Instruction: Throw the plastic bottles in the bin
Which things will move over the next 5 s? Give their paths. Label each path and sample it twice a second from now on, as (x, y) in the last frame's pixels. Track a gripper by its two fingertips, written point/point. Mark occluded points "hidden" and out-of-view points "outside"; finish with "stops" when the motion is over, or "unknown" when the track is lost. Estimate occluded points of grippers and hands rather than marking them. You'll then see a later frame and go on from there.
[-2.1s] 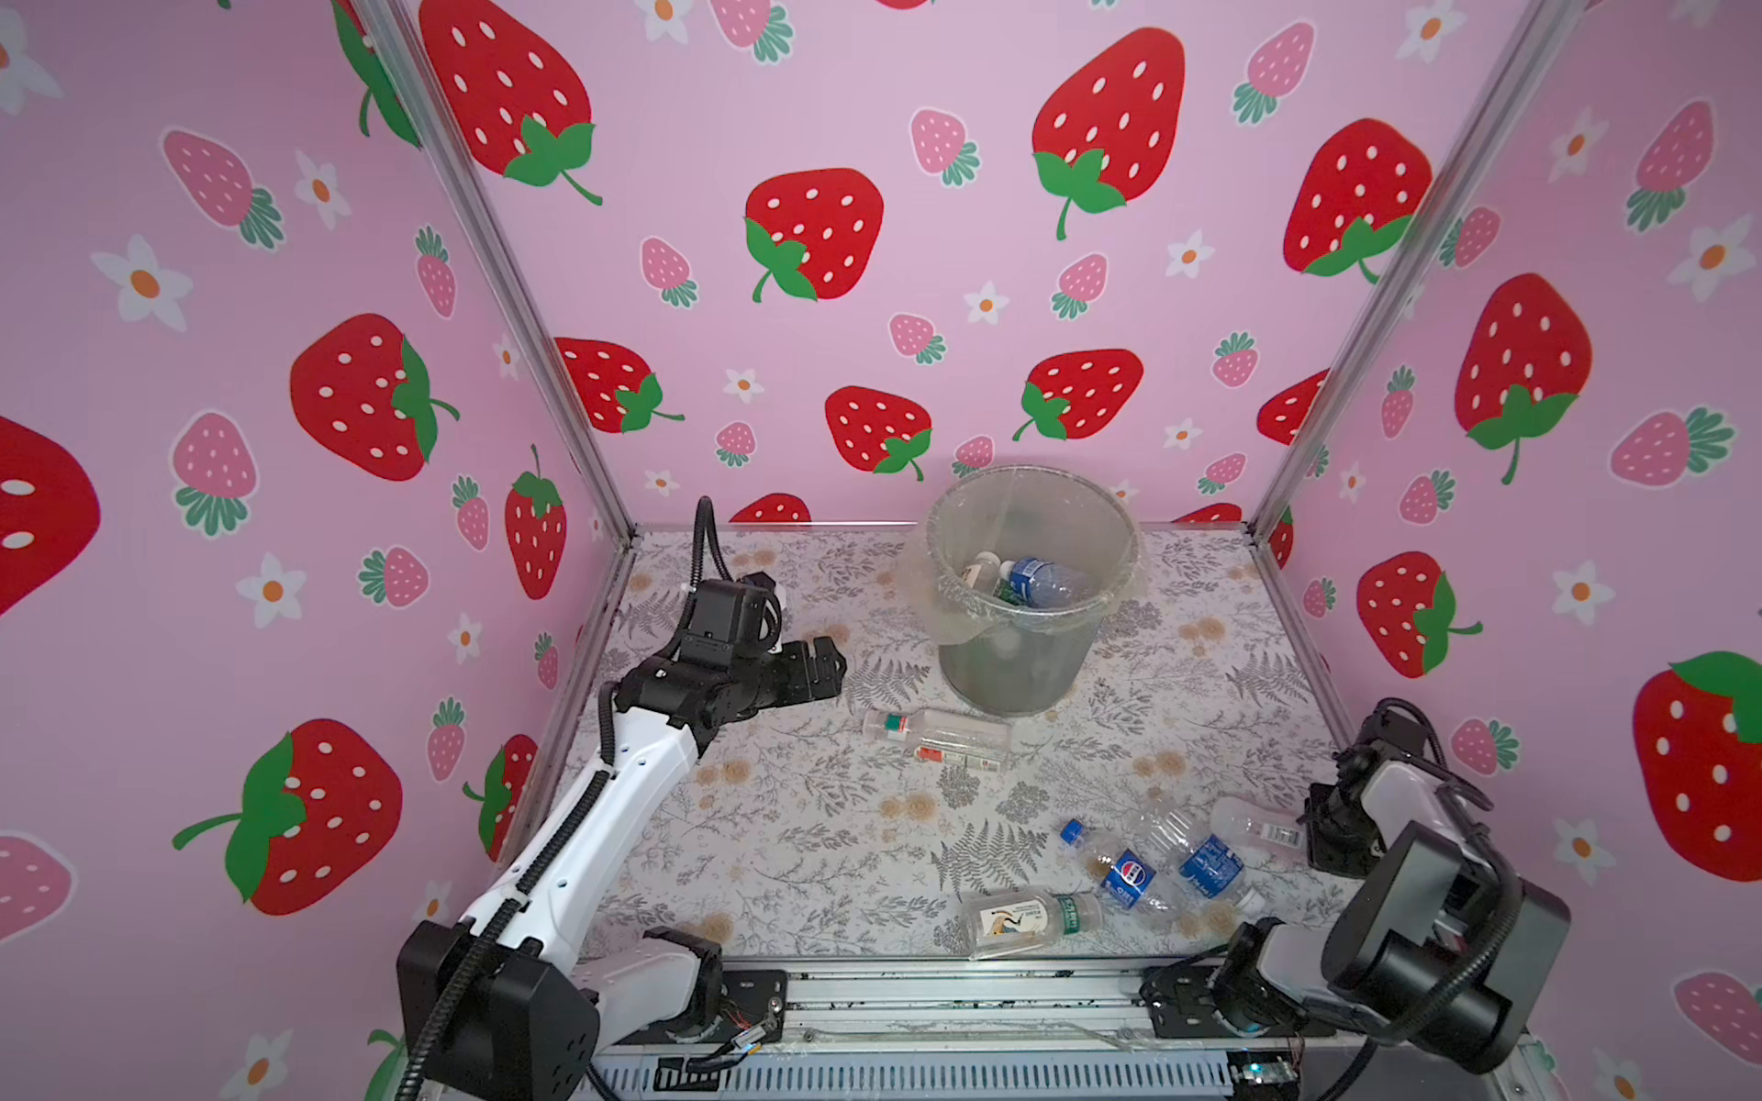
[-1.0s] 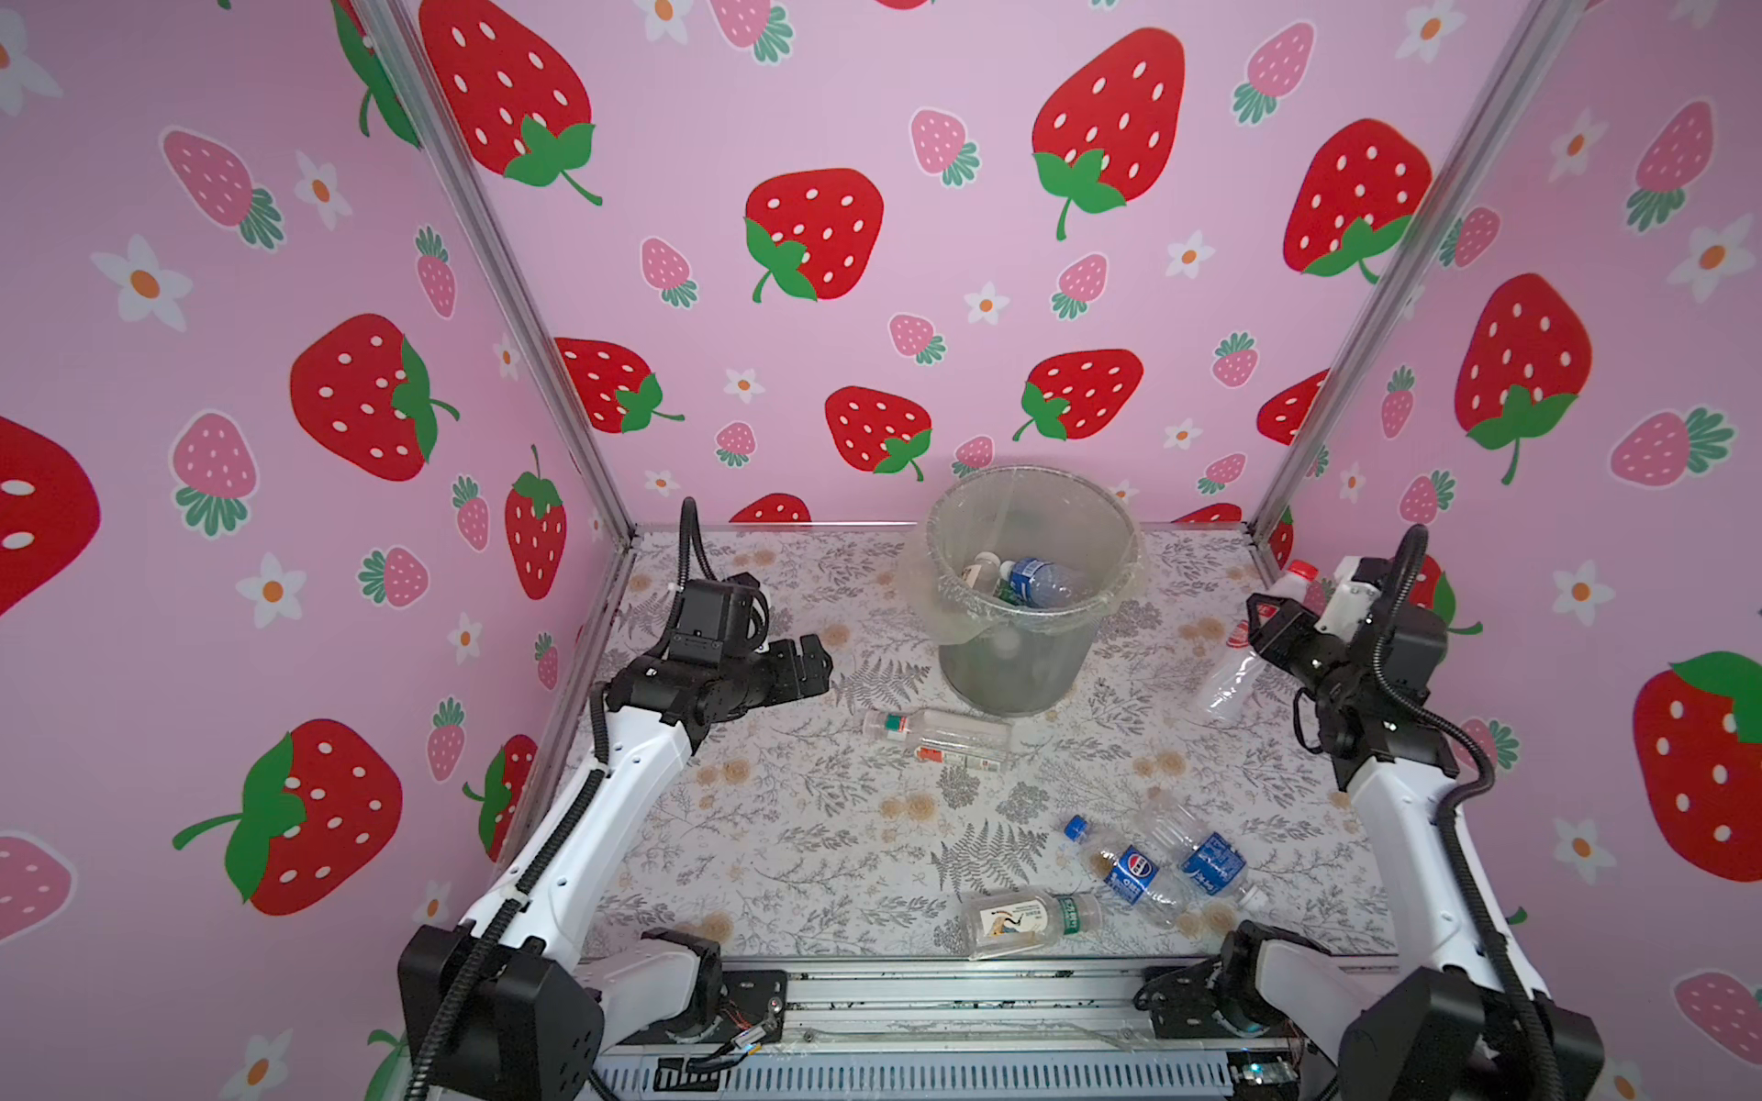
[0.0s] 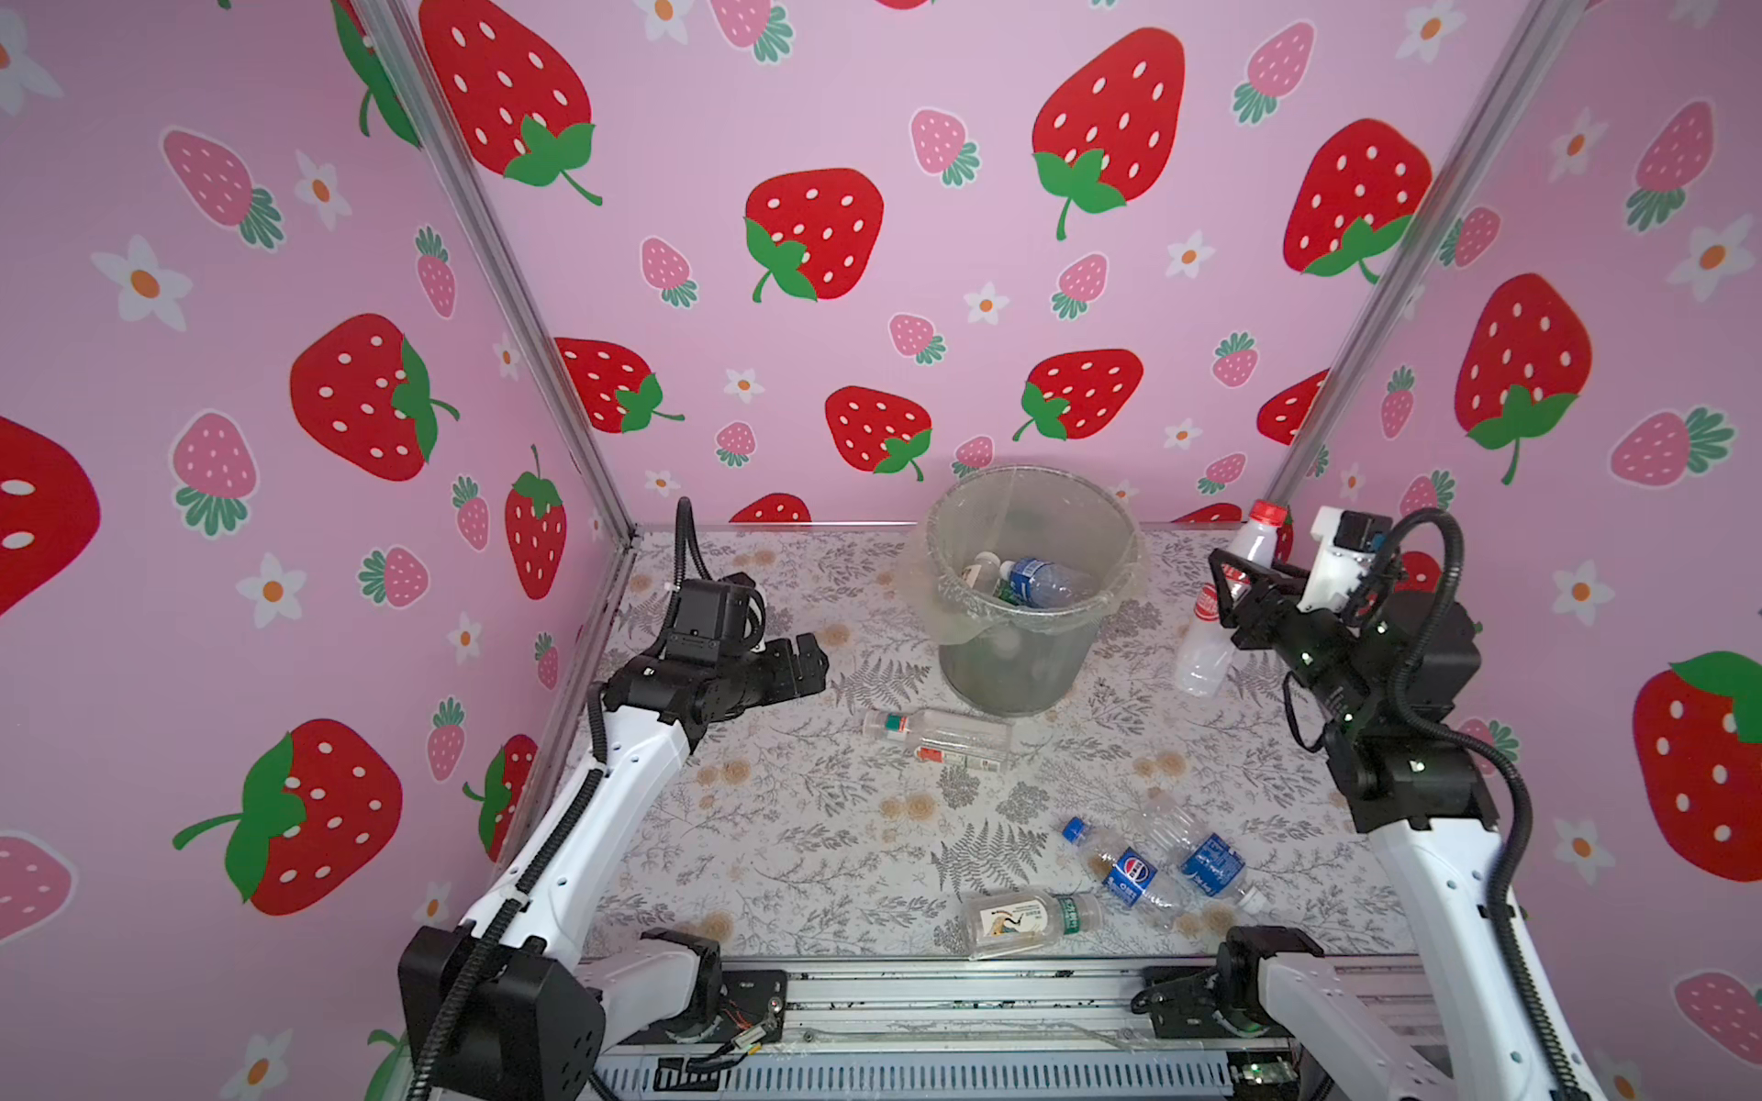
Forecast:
red-capped bottle: (1228, 600) (1054, 534) (1022, 550) stops
robot's left gripper: (760, 678)/(826, 662) (759, 678)/(825, 661) (756, 677)/(822, 659) (755, 675)/(820, 657) (760, 675)/(826, 659) (804, 693)/(873, 698) (871, 739)/(937, 779) (934, 789)/(993, 852) (984, 838)/(1035, 916) (996, 861)/(1040, 940) (1001, 880)/(1042, 954)
robot's right gripper: (1211, 552)/(1241, 554) (1066, 391)/(1123, 395) (1120, 417)/(1191, 429) (1187, 517)/(1256, 541) (1160, 623)/(1225, 645) (1156, 675)/(1219, 698) (1149, 703)/(1210, 726) stops

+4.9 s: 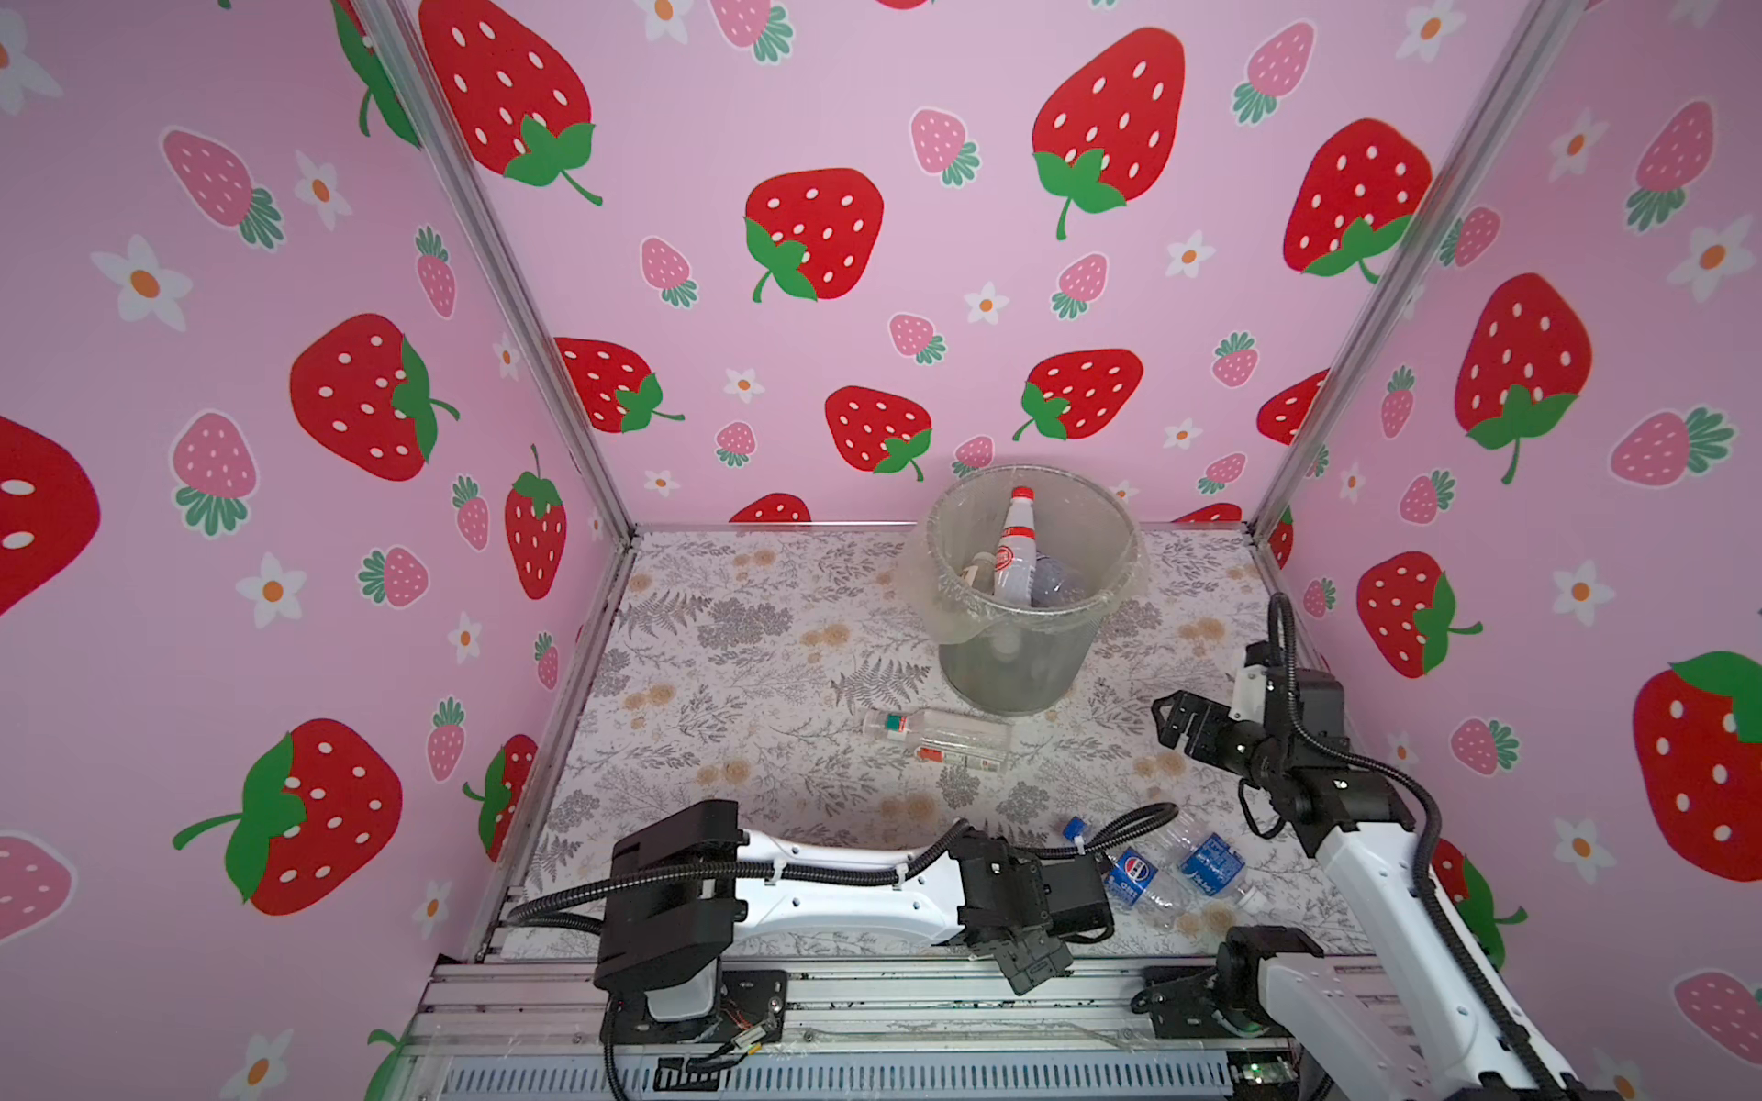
white-capped bottle with green band: hidden hidden (1016, 914) (989, 884) hidden (845, 713) (851, 654) (858, 607) (882, 567) (1017, 498) (1039, 535)
robot's left gripper: (1000, 877)/(1041, 954) (999, 886)/(1036, 950) (998, 894)/(1027, 943) (969, 849)/(1001, 892) (908, 799)/(948, 833) (837, 731)/(884, 749) (819, 681)/(866, 684) (834, 640)/(878, 644) (854, 591)/(898, 592) (979, 455)/(1028, 451) (927, 472)/(998, 466)

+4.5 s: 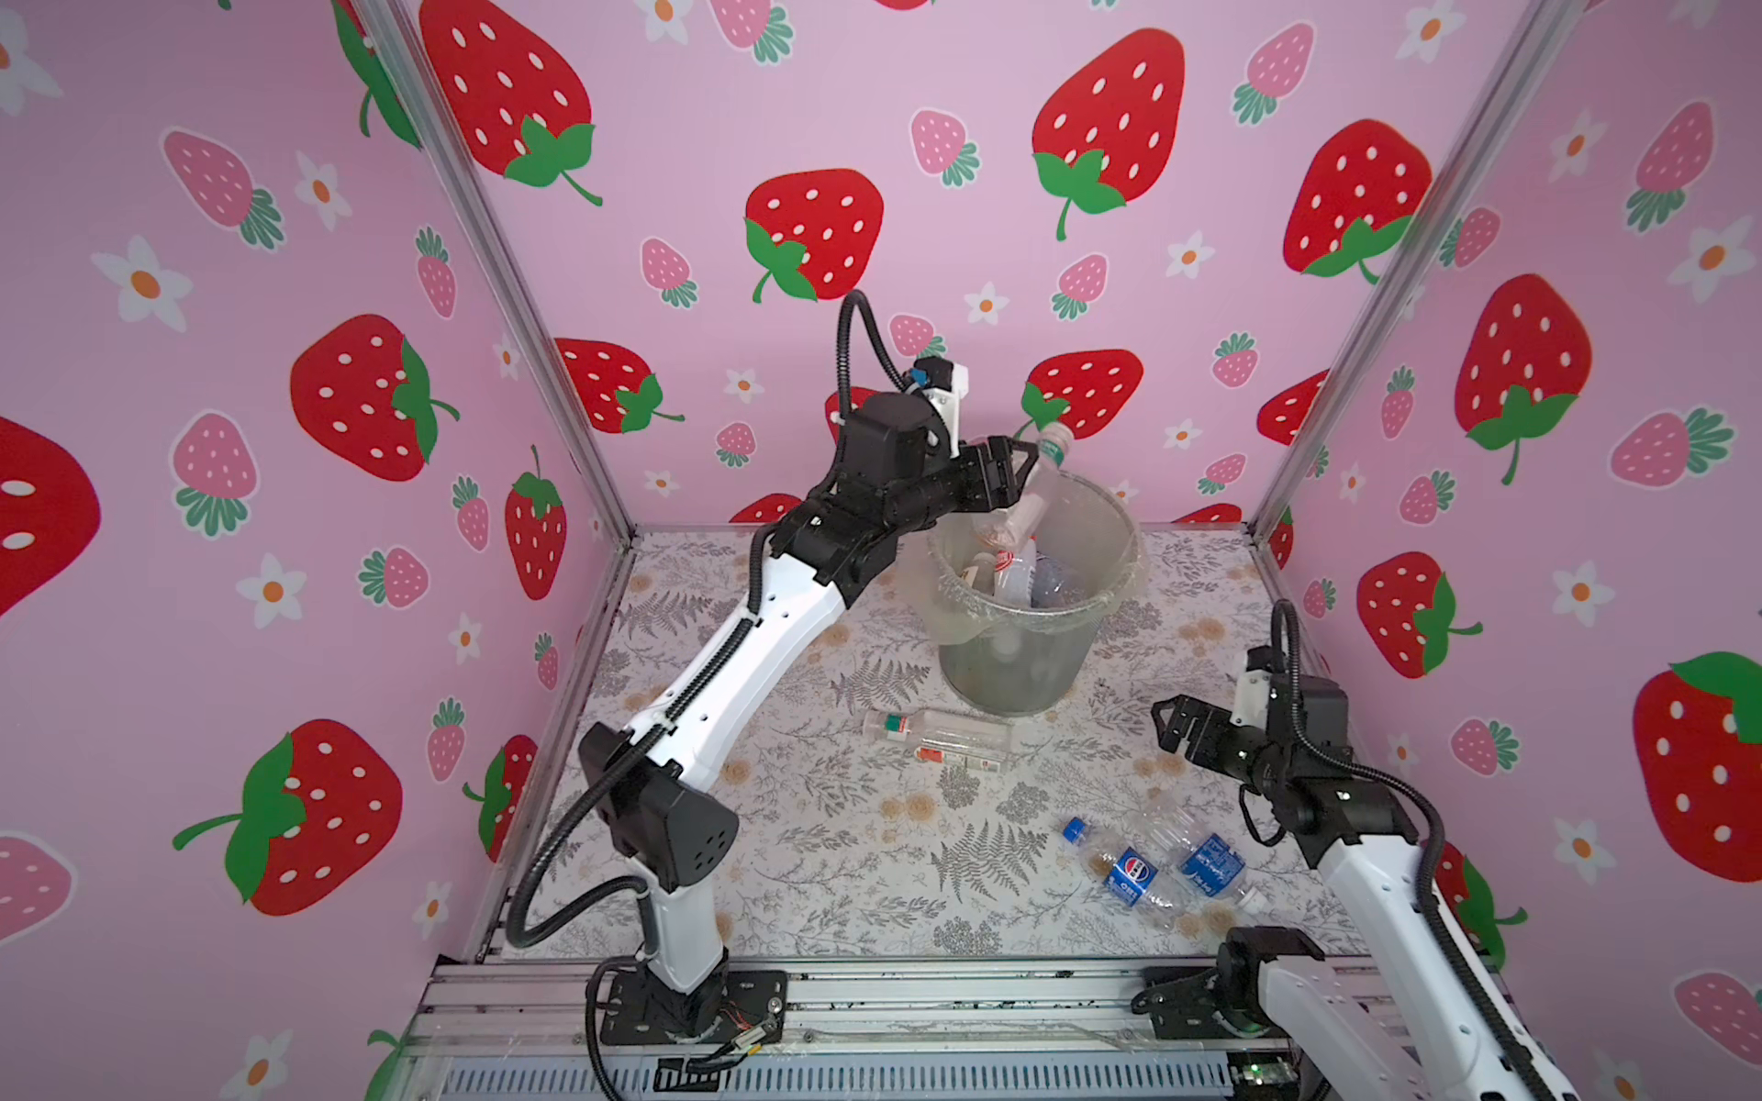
white-capped bottle with green band: (1027, 493) (1040, 538) (1052, 581) stops
robot's left gripper: (985, 454)/(1036, 450) (917, 473)/(988, 466) (808, 564)/(875, 550) (773, 630)/(836, 610) (757, 655)/(816, 629) (746, 658)/(801, 626) stops
robot's right gripper: (1154, 708)/(1215, 730) (1155, 707)/(1216, 730) (1141, 704)/(1202, 720) (1086, 725)/(1150, 725) (1066, 761)/(1133, 754) (1061, 800)/(1131, 790) (1063, 833)/(1134, 824) (1068, 858)/(1140, 849) (1078, 873)/(1140, 866) (1080, 873)/(1125, 868) (1075, 864)/(1115, 860)

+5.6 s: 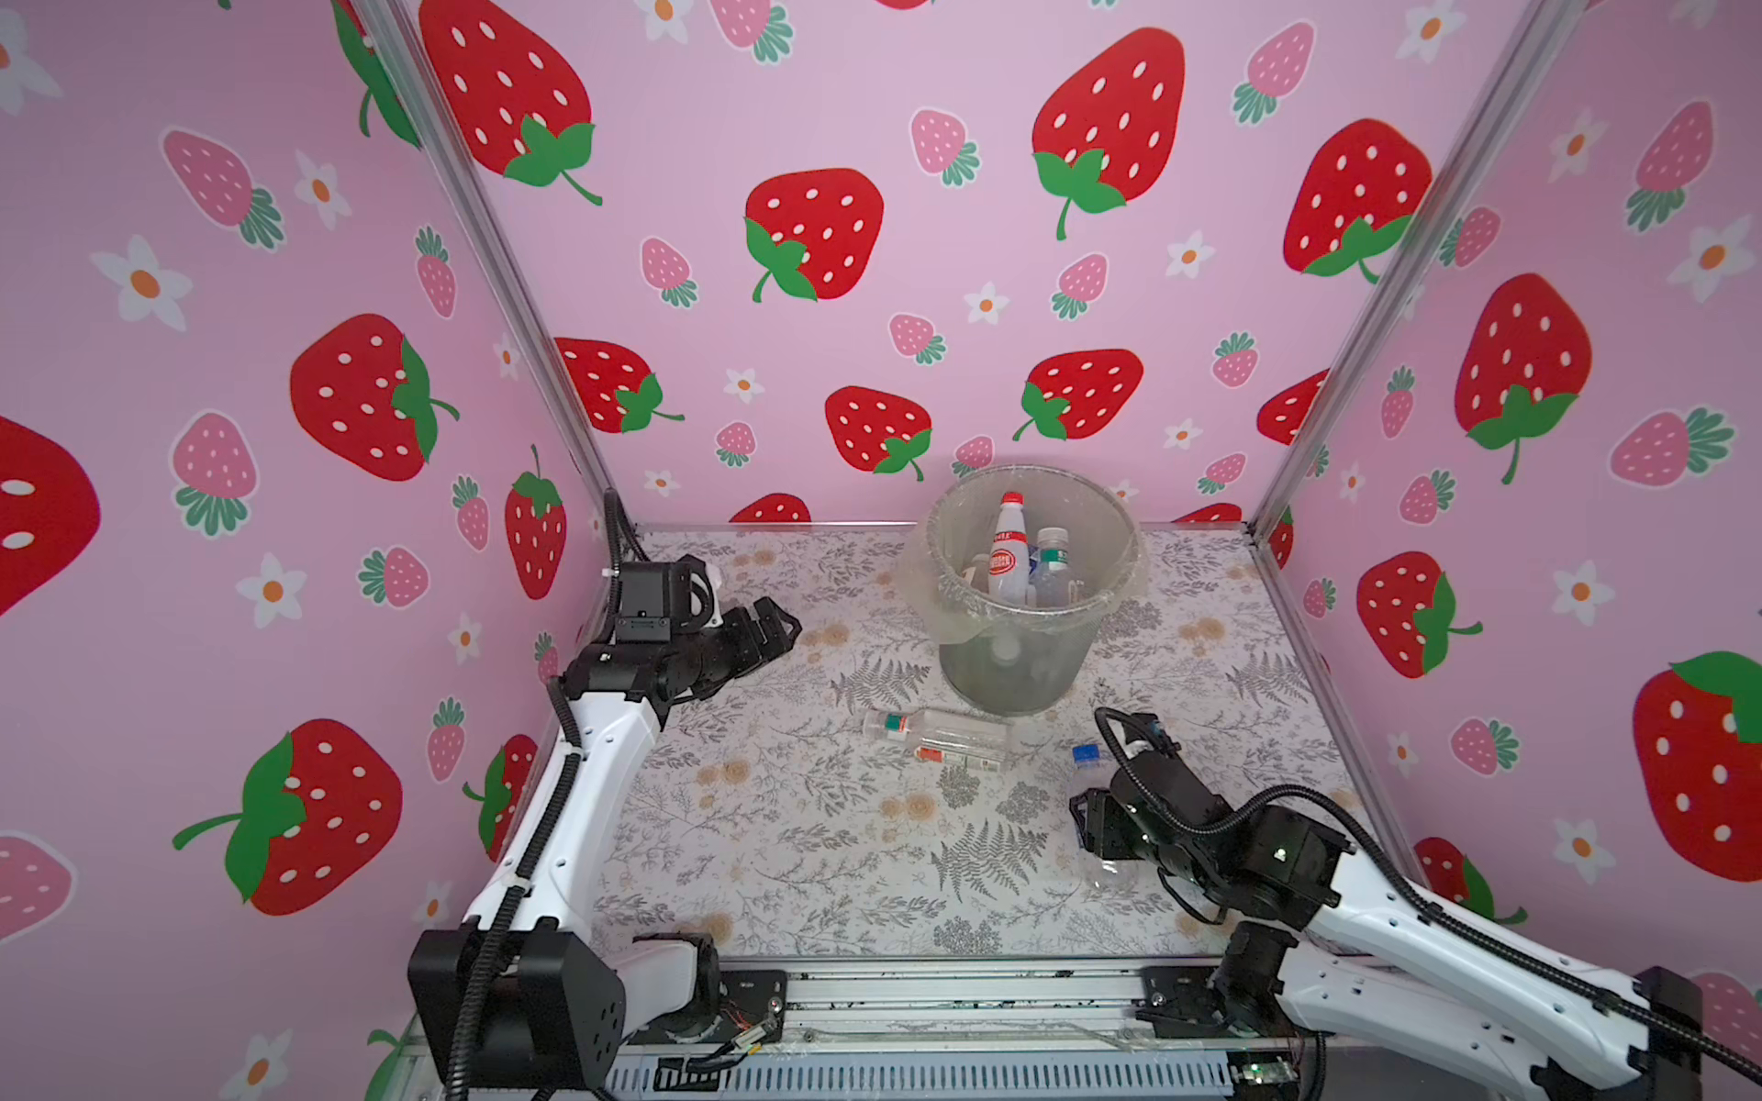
blue-capped Pepsi bottle: (1098, 817) (1118, 757) (1145, 699) (1143, 645) (1114, 603) (1061, 546) (997, 567) (1010, 586) stops
robot's left gripper: (744, 658)/(799, 626) (744, 660)/(799, 627) (745, 660)/(800, 627) (748, 662)/(802, 629) (748, 662)/(802, 629) (748, 662)/(802, 629) (750, 663)/(804, 630) (750, 663)/(804, 630) (736, 670)/(792, 635) (739, 701)/(795, 655) (795, 739)/(851, 688)
robot's right gripper: (1072, 805)/(1111, 806) (1094, 748)/(1134, 751) (1121, 688)/(1163, 693) (1117, 632)/(1162, 634) (1094, 594)/(1142, 595) (1038, 440)/(1113, 450) (1060, 527)/(1133, 530) (1097, 600)/(1168, 605) (1126, 668)/(1196, 677) (1141, 704)/(1212, 715) (1148, 724)/(1215, 738)

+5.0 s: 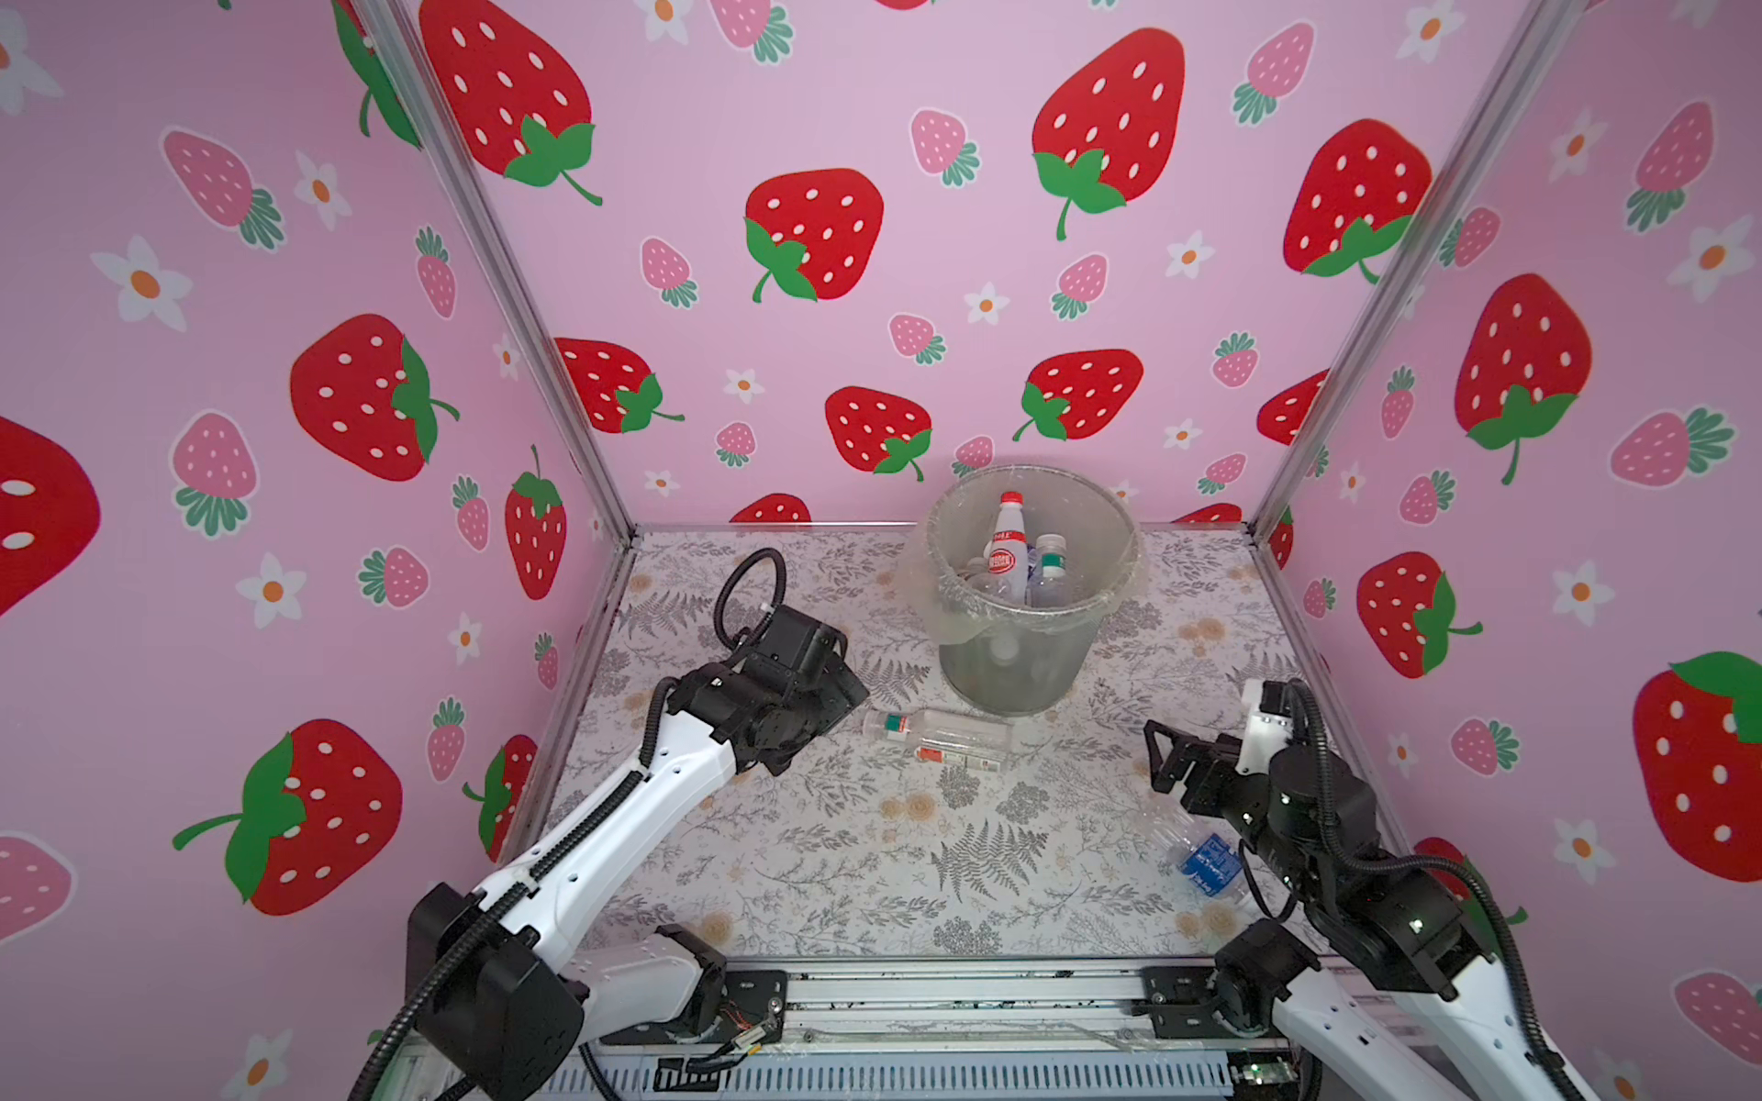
clear square bottle with orange label: (944, 732) (944, 732) (944, 732) (944, 732) (944, 739) (944, 749) (935, 754) (904, 754) (872, 741) (826, 703) (831, 642)
robot's left gripper: (795, 739)/(851, 688) (847, 755)/(900, 704) (891, 753)/(935, 699) (905, 764)/(945, 710) (916, 768)/(949, 717) (921, 765)/(945, 725) (915, 768)/(936, 732) (887, 765)/(912, 732) (851, 736)/(884, 709) (808, 699)/(844, 678) (818, 636)/(853, 621)
robot's right gripper: (1148, 724)/(1215, 738) (1154, 728)/(1220, 743) (1167, 729)/(1230, 746) (1177, 728)/(1240, 748) (1180, 728)/(1243, 748) (1181, 727)/(1245, 748) (1182, 728)/(1245, 750) (1185, 727)/(1249, 751) (1171, 730)/(1239, 755) (1155, 730)/(1227, 754) (1137, 723)/(1212, 743)

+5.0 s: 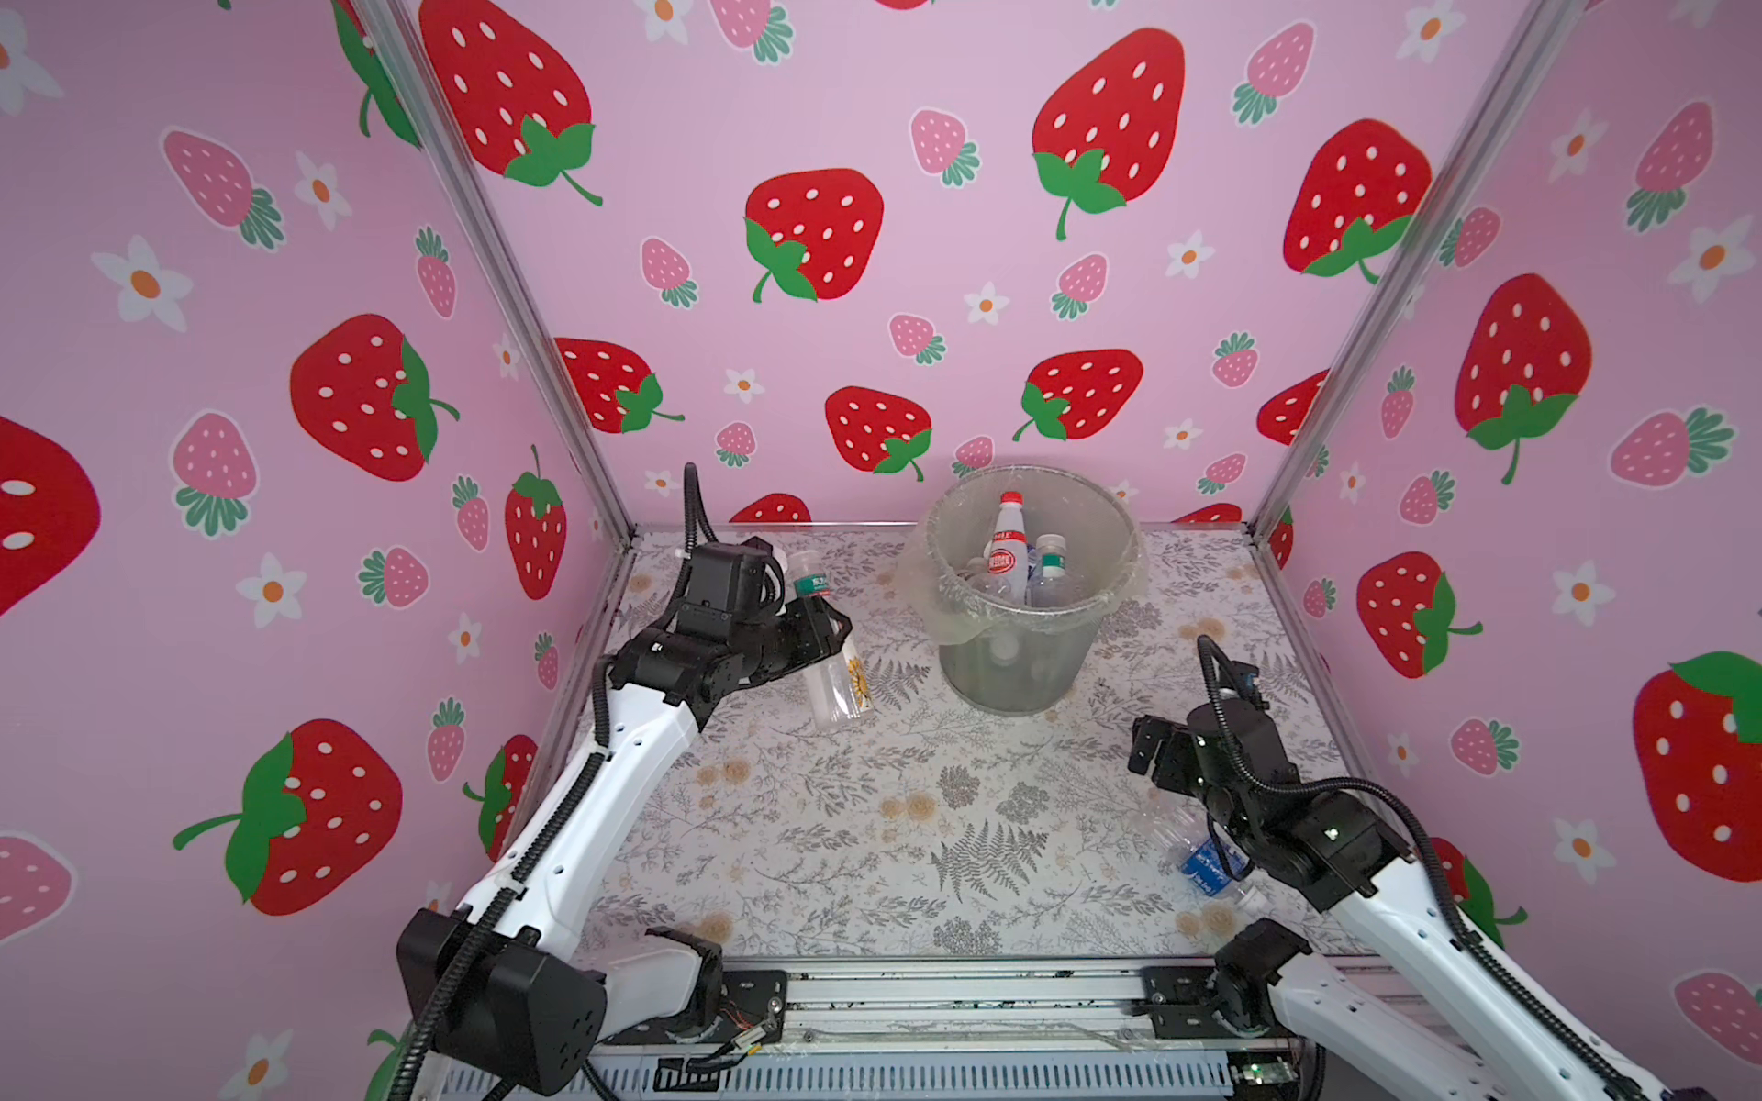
clear square bottle with orange label: (829, 647) (862, 575) (901, 497) (1016, 530) (1047, 550) stops
robot's left gripper: (815, 641)/(850, 626) (854, 573)/(882, 566) (871, 503)/(900, 496) (999, 436)/(1058, 419) (933, 462)/(997, 444) (815, 532)/(874, 507) (761, 596)/(821, 569) (732, 635)/(793, 606) (714, 642)/(774, 609) stops
robot's right gripper: (1138, 723)/(1212, 744) (1139, 717)/(1214, 735) (1145, 715)/(1219, 735) (1148, 716)/(1223, 736) (1147, 718)/(1223, 736) (1144, 720)/(1222, 740) (1171, 732)/(1239, 786) (1223, 763)/(1250, 847) (1201, 783)/(1212, 862) (1185, 803)/(1191, 878) (1182, 813)/(1183, 876)

